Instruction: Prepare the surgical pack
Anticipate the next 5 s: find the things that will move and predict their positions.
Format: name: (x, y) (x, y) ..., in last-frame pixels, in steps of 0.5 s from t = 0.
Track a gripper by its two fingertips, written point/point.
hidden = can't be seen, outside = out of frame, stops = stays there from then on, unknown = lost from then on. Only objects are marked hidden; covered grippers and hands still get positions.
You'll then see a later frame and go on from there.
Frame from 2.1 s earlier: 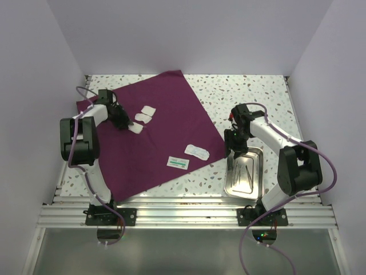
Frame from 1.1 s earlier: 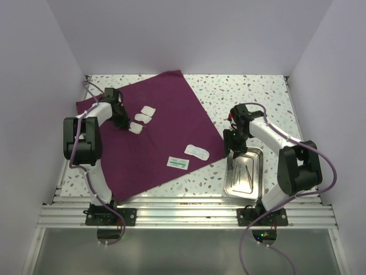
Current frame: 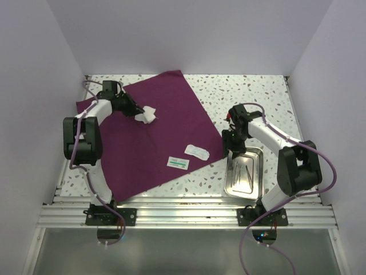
white gauze pad: (149, 117) (146, 116) (145, 117) (145, 117) (145, 117) (145, 117) (145, 117) (147, 116) (149, 111) (152, 106) (151, 109)
white gauze pad: (143, 118) (143, 118) (143, 118) (143, 118) (143, 118) (143, 118) (144, 118) (147, 116) (149, 111) (152, 106) (151, 109)
robot's left gripper: (144, 111)/(144, 111) (140, 111)/(140, 111) (139, 112)/(139, 112) (136, 117)/(137, 117) (133, 120)/(137, 116) (135, 120)/(138, 116) (137, 118)/(137, 118) (145, 110)/(145, 110) (151, 97)/(151, 97) (146, 102)/(146, 102) (145, 106)/(145, 106)

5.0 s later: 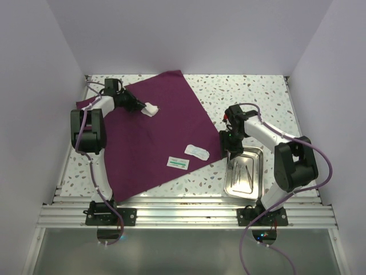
white gauze pad: (151, 109) (149, 109) (149, 110) (149, 110) (149, 110) (149, 110) (150, 109) (149, 108) (160, 116) (158, 152) (158, 156)
white gauze pad: (151, 109) (149, 110) (149, 110) (149, 110) (149, 110) (149, 110) (150, 110) (149, 109) (160, 117) (158, 152) (158, 156)
white gauze pad: (148, 111) (148, 111) (148, 111) (148, 111) (148, 111) (148, 111) (149, 111) (150, 109) (160, 117) (158, 152) (158, 156)
robot's left gripper: (145, 106)/(145, 106) (143, 107)/(143, 107) (143, 111)/(143, 111) (140, 112)/(142, 109) (139, 114)/(143, 110) (141, 112)/(144, 108) (144, 110)/(144, 109) (145, 103)/(145, 103) (154, 116)/(154, 116) (152, 149)/(152, 149) (152, 153)/(152, 153)
robot's right gripper: (222, 158)/(230, 158) (222, 158)/(230, 158) (222, 158)/(230, 158) (221, 158)/(229, 159) (221, 158)/(229, 159) (221, 158)/(229, 159) (221, 159)/(229, 159) (217, 150)/(226, 150) (192, 134)/(201, 130) (172, 148)/(174, 141) (158, 161)/(158, 155)

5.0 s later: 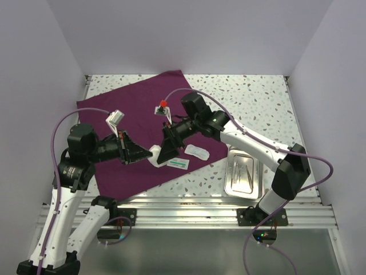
white gauze pad: (157, 156) (167, 151) (240, 156) (238, 159) stops
white gauze pad: (157, 156) (167, 151) (240, 156) (238, 159) stops
white gauze pad: (157, 156) (167, 151) (240, 156) (238, 159) stops
robot's left gripper: (152, 153)/(152, 153) (146, 145)/(155, 144) (141, 144)/(152, 139) (146, 146)/(156, 142) (152, 149)/(161, 145) (167, 150)/(176, 149) (159, 150)/(168, 149) (147, 152)/(156, 149) stops
robot's right gripper: (158, 161)/(159, 155) (169, 154)/(169, 154) (241, 158)/(241, 158) (234, 160)/(234, 160) (236, 158)/(245, 162) (219, 143)/(232, 143) (189, 150)/(203, 144) (189, 156)/(203, 146) (192, 155)/(203, 147) (194, 153)/(202, 148) (203, 140)/(212, 136)

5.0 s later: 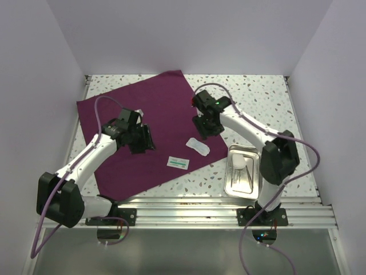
long white packet: (198, 147) (198, 147) (198, 147) (198, 147) (199, 146) (212, 143) (241, 168) (244, 184) stops
robot's right gripper: (206, 139)/(215, 135) (203, 144)/(219, 139) (192, 148)/(206, 140) (194, 149)/(203, 143) (196, 147)/(203, 143) (205, 141)/(212, 138) (241, 165)/(250, 166) (225, 157)/(243, 156) (183, 157)/(196, 148) (171, 167)/(181, 155) (174, 165)/(181, 155)

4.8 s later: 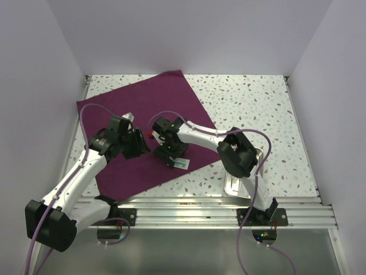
white gauze pad: hidden hidden hidden (239, 161) (239, 161) (239, 161) (238, 160) (236, 157) (238, 137) (185, 116) (149, 123)
white gauze pad: hidden hidden hidden (239, 161) (239, 161) (239, 161) (238, 160) (236, 157) (238, 137) (185, 116) (149, 123)
white gauze pad: hidden hidden hidden (239, 161) (239, 161) (239, 161) (238, 160) (236, 157) (238, 137) (185, 116) (149, 123)
long white packet: (245, 184) (245, 184) (245, 184) (245, 184) (245, 184) (245, 184) (243, 184) (238, 181) (236, 162) (186, 139) (152, 143)
green-striped packet: (179, 163) (182, 161) (198, 151) (218, 151) (243, 175) (242, 175) (240, 175) (235, 171) (228, 152) (173, 132) (138, 139)
steel tray: (244, 171) (244, 171) (244, 171) (244, 171) (244, 171) (244, 171) (242, 171) (238, 168) (238, 148) (186, 124) (150, 130)
steel tweezers: hidden hidden hidden (250, 177) (250, 177) (250, 177) (248, 177) (243, 174) (240, 154) (186, 132) (150, 137)
steel scissors: (237, 174) (237, 174) (237, 174) (237, 174) (237, 174) (237, 174) (235, 173) (231, 169) (230, 149) (177, 127) (143, 133)
robot's left gripper: (140, 154)/(150, 151) (140, 154)/(149, 151) (140, 154)/(149, 151) (141, 155)/(150, 151) (144, 156)/(153, 153) (145, 156)/(154, 153) (145, 156)/(154, 153) (145, 156)/(154, 153) (132, 142)/(144, 138) (119, 141)/(132, 136) (116, 147)/(129, 141)
robot's right gripper: (172, 166)/(181, 155) (176, 162)/(182, 155) (179, 158)/(185, 152) (218, 140)/(227, 138) (235, 165)/(253, 164) (252, 156)/(267, 160) (256, 166)/(263, 168) (256, 167)/(257, 168) (258, 146)/(259, 146) (207, 124)/(208, 125) (168, 131)/(169, 131)

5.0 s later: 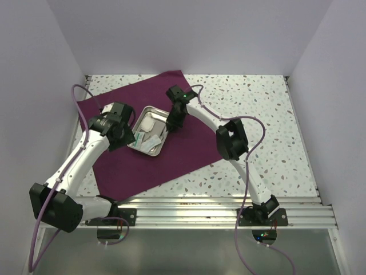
white gauze pad: (148, 124) (147, 124) (147, 124) (153, 124) (169, 123) (179, 125) (179, 125) (180, 125) (181, 125) stops
white gauze pad: (148, 124) (147, 124) (147, 124) (153, 124) (169, 123) (179, 125) (179, 125) (180, 125) (181, 125) stops
white gauze pad: (148, 124) (147, 124) (147, 124) (153, 124) (169, 123) (179, 125) (179, 125) (180, 125) (181, 125) stops
long white packet: (151, 143) (151, 143) (151, 143) (154, 143) (159, 140) (161, 137) (161, 138) (162, 138) (163, 138) stops
green-striped packet: (137, 139) (138, 139) (138, 139) (142, 137) (153, 130) (160, 125) (160, 125) (161, 126) (162, 126) stops
steel tray: (149, 131) (149, 131) (150, 131) (155, 130) (166, 129) (172, 131) (172, 131) (173, 131) (175, 130) stops
purple cloth: (149, 133) (149, 133) (149, 133) (156, 133) (170, 134) (178, 136) stops
steel tweezers: (149, 137) (149, 137) (149, 137) (154, 137) (162, 135) (165, 134) (165, 134) (167, 134) (168, 134) stops
steel scissors: (142, 133) (142, 133) (142, 133) (147, 132) (159, 128) (166, 126) (166, 126) (167, 126) (169, 126) stops
robot's left gripper: (116, 147)/(129, 142) (113, 147)/(126, 140) (118, 139)/(120, 138) (127, 134)/(131, 131) (152, 119)/(155, 116) (158, 114)/(164, 109) (130, 122)/(139, 116) (148, 137)/(156, 134) (151, 140)/(158, 136) stops
robot's right gripper: (168, 131)/(169, 131) (164, 125)/(177, 129) (193, 110)/(195, 111) (203, 129)/(203, 129) (212, 153)/(212, 153) (203, 169)/(203, 170) (198, 129)/(213, 130) (190, 129)/(201, 130) (192, 128)/(199, 129) (195, 129)/(199, 129) (197, 131)/(201, 131)

